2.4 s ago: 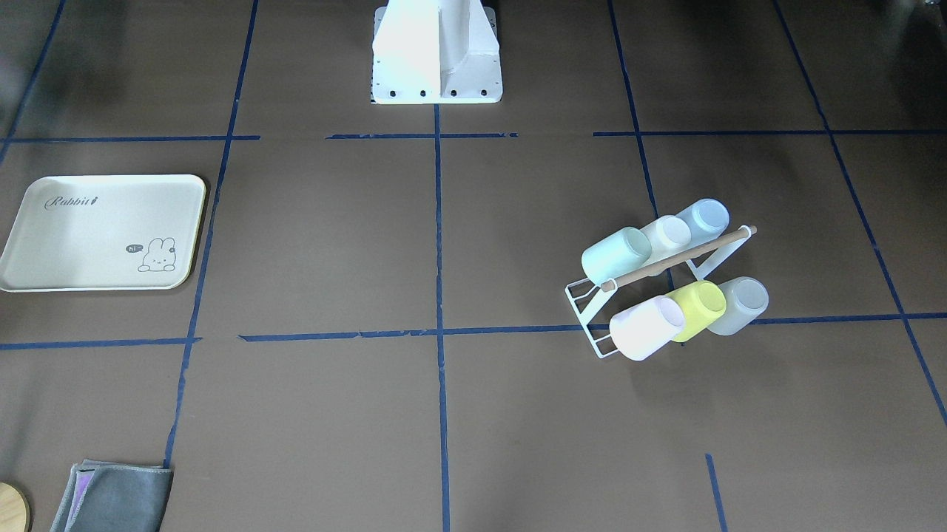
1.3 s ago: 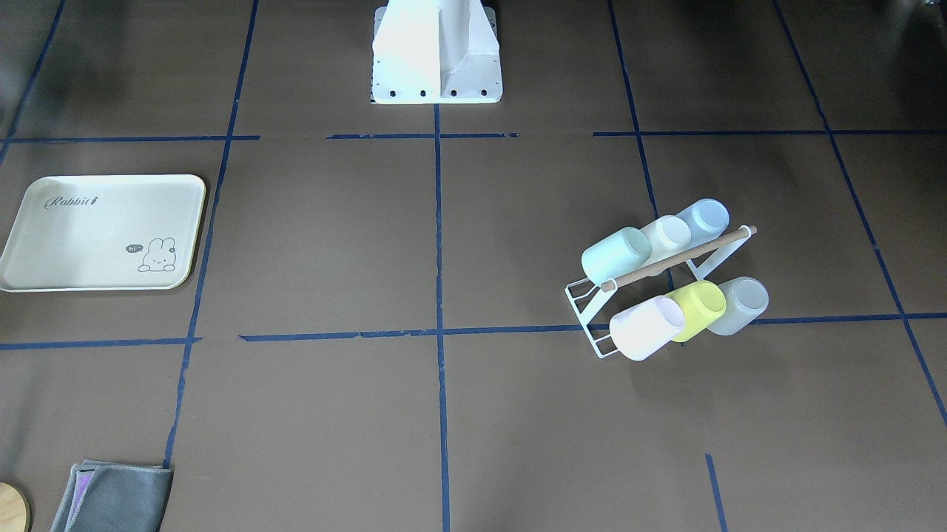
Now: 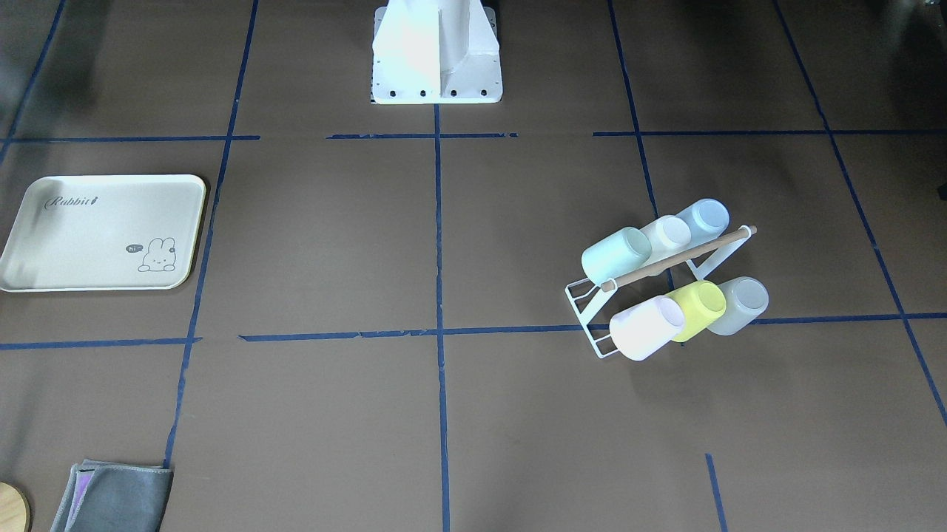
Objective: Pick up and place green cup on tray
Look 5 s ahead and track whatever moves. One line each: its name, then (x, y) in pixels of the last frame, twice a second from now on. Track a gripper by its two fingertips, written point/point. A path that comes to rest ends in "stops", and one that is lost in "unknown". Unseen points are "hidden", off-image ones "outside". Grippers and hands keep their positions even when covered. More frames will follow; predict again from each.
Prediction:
white rabbit tray: (104, 232) (104, 232) (104, 232) (104, 232) (104, 232) (112, 232) (168, 228) (225, 225) (298, 225) (414, 232) (435, 232)
robot's right gripper: outside (25, 233)/outside (36, 233)/(0, 234) (32, 229)/(6, 230) (27, 228)/(10, 228) (24, 229)/(14, 229) (35, 222)/(33, 223) (81, 219)/(79, 220) (212, 226)/(210, 227) (336, 222)/(333, 223) (353, 220)/(351, 220)

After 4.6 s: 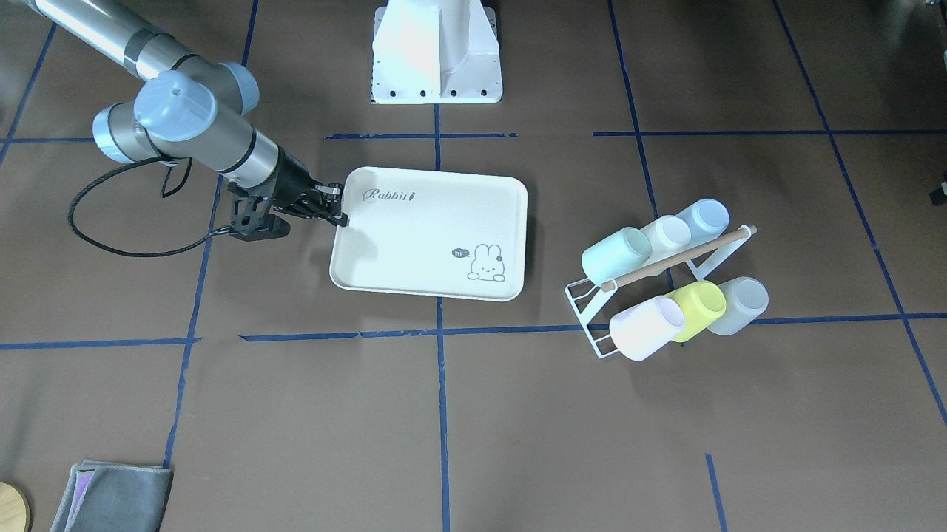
robot's left gripper: outside/(928, 205) outside/(928, 205) outside/(928, 205) outside/(928, 206) outside/(928, 206) outside/(898, 207) (882, 223)/(826, 195) (808, 206)/(754, 168) (834, 208)/(772, 175) (745, 196)/(688, 167) (644, 196)/(591, 168)
robot's right gripper: (343, 222)/(341, 222) (353, 220)/(351, 220) (352, 218)/(350, 219) (353, 218)/(349, 219) (359, 218)/(335, 221) (316, 230)/(273, 233) (280, 240)/(237, 240) (263, 245)/(220, 243) (259, 247)/(217, 245) (253, 250)/(210, 247) (223, 258)/(180, 256)

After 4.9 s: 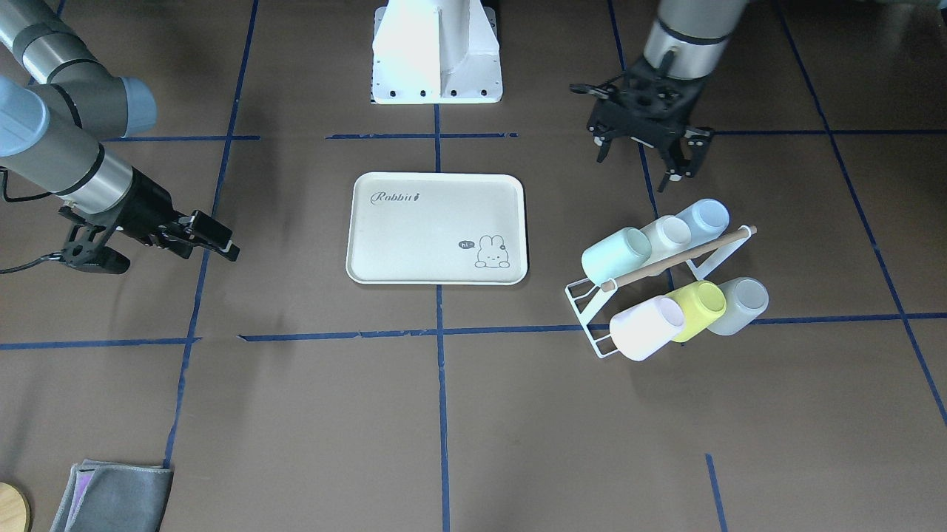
robot's left gripper: (655, 194)/(600, 165) (630, 203)/(589, 177) (605, 226)/(581, 195) (591, 245)/(579, 210) (579, 239)/(567, 206) (565, 254)/(559, 217) (577, 256)/(573, 217) (574, 263)/(568, 224) (583, 271)/(575, 233) (592, 280)/(585, 241) (601, 284)/(593, 245)
robot's right gripper: (232, 257)/(188, 255) (213, 258)/(170, 256) (207, 256)/(164, 254) stops

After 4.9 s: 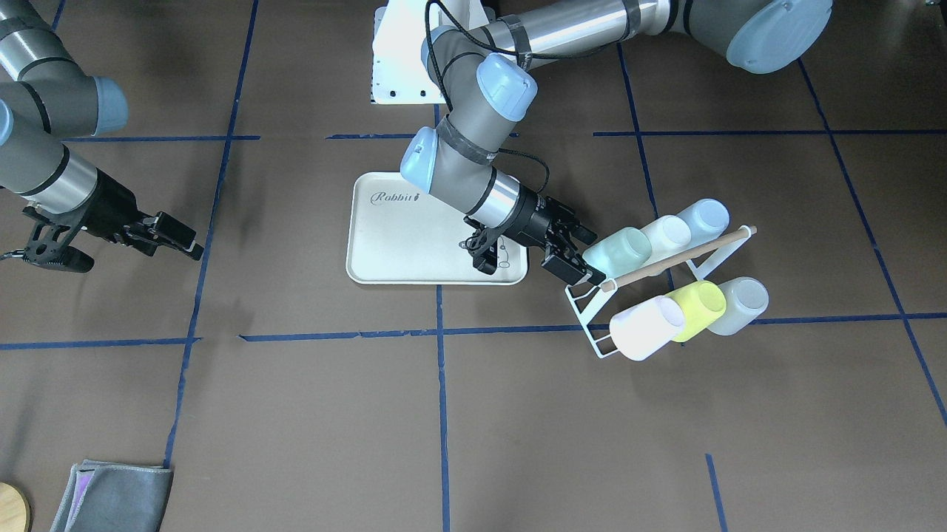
mint green cup: (616, 256) (616, 256) (616, 256) (618, 256) (621, 253) (626, 243) (631, 233) (624, 221) (601, 207) (552, 218) (493, 241)
robot's left gripper: (600, 283)/(592, 244) (605, 285)/(596, 247) (612, 288)/(603, 249) (622, 290)/(612, 250) (625, 286)/(617, 256) (622, 281)/(615, 254) (633, 262)/(625, 236) (639, 242)/(631, 216) (619, 226)/(607, 203) (562, 242)/(538, 224) (502, 265)/(470, 246)

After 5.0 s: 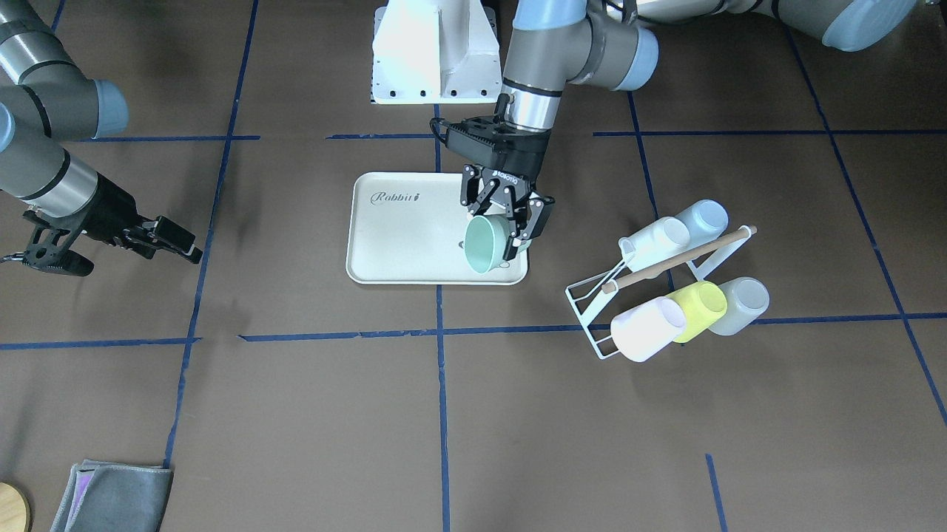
mint green cup: (493, 241) (461, 233) (429, 226) (429, 225) (429, 224) (428, 226) (427, 232) stops
robot's left gripper: (502, 265)/(470, 246) (460, 263)/(427, 241) (439, 253)/(406, 231) (431, 243)/(399, 222) (438, 248)/(406, 228) (434, 243)/(402, 221) (442, 243)/(399, 213) (436, 228)/(393, 197) (449, 212)/(401, 179) (564, 303)/(505, 274) (761, 331)/(690, 308)
robot's right gripper: (198, 258)/(156, 254) (199, 258)/(156, 254) (199, 259)/(156, 255) (163, 270)/(121, 264) (76, 274)/(32, 270) (63, 271)/(18, 269) (64, 270)/(19, 268) (64, 271)/(19, 268) (59, 272)/(13, 269) (18, 270)/outside outside

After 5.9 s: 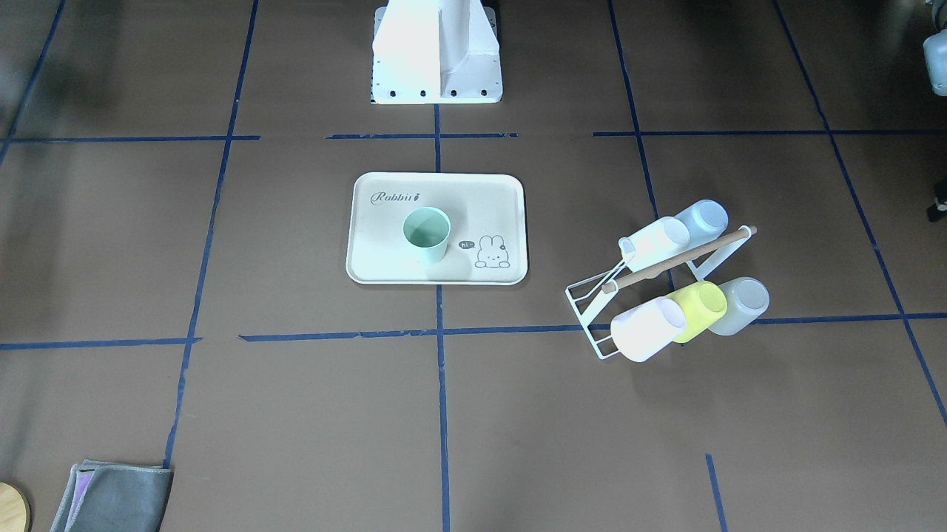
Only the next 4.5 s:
robot's left gripper: outside/(921, 227) outside/(945, 188) outside outside/(938, 172) outside/(940, 164) outside/(944, 167) outside/(946, 167) outside stops

